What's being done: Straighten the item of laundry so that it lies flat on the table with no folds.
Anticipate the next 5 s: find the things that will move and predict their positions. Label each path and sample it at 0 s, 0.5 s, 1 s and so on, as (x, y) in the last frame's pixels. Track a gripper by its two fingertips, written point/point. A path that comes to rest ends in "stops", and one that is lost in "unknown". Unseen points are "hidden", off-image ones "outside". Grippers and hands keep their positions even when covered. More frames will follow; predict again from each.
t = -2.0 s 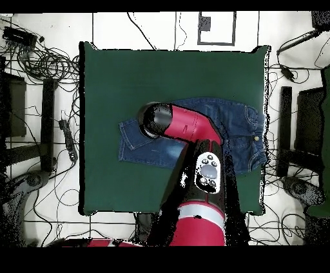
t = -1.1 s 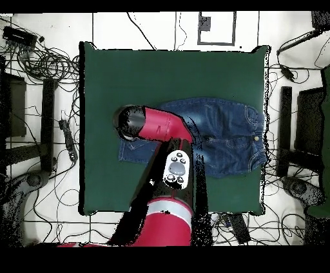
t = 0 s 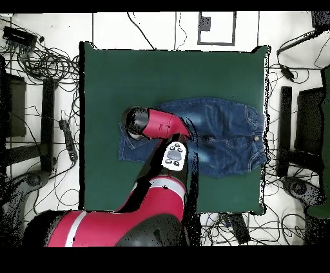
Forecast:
gripper: (152, 132)/(152, 132) (151, 132)/(151, 132) (151, 132)/(151, 132) (150, 129)/(150, 129) (135, 116)/(135, 116) (124, 113)/(124, 113) (134, 112)/(134, 112) (142, 118)/(142, 118) (141, 121)/(141, 121) stops

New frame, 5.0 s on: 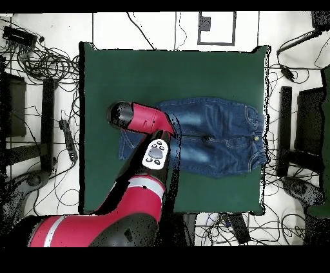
gripper: (140, 121)/(140, 121) (139, 120)/(139, 120) (138, 118)/(138, 118) (136, 114)/(136, 114) (134, 110)/(134, 110) (128, 106)/(128, 106) (116, 104)/(116, 104) (122, 106)/(122, 106) (148, 105)/(148, 105) (160, 104)/(160, 104) (153, 117)/(153, 117)

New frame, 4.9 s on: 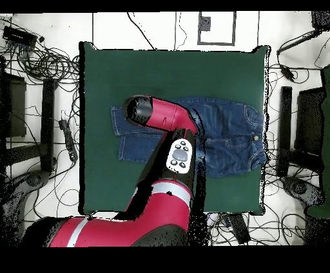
gripper: (155, 112)/(155, 112) (148, 125)/(148, 125) (147, 125)/(147, 125) (146, 123)/(146, 123) (140, 119)/(140, 119) (136, 120)/(136, 120) (136, 120)/(136, 120) (144, 123)/(144, 123) (155, 134)/(155, 134) (158, 141)/(158, 141) (149, 144)/(149, 144)

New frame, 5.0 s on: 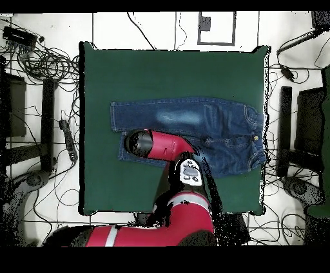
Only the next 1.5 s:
gripper: (150, 144)/(150, 144) (146, 145)/(146, 145) (139, 143)/(139, 143) (111, 145)/(111, 145)

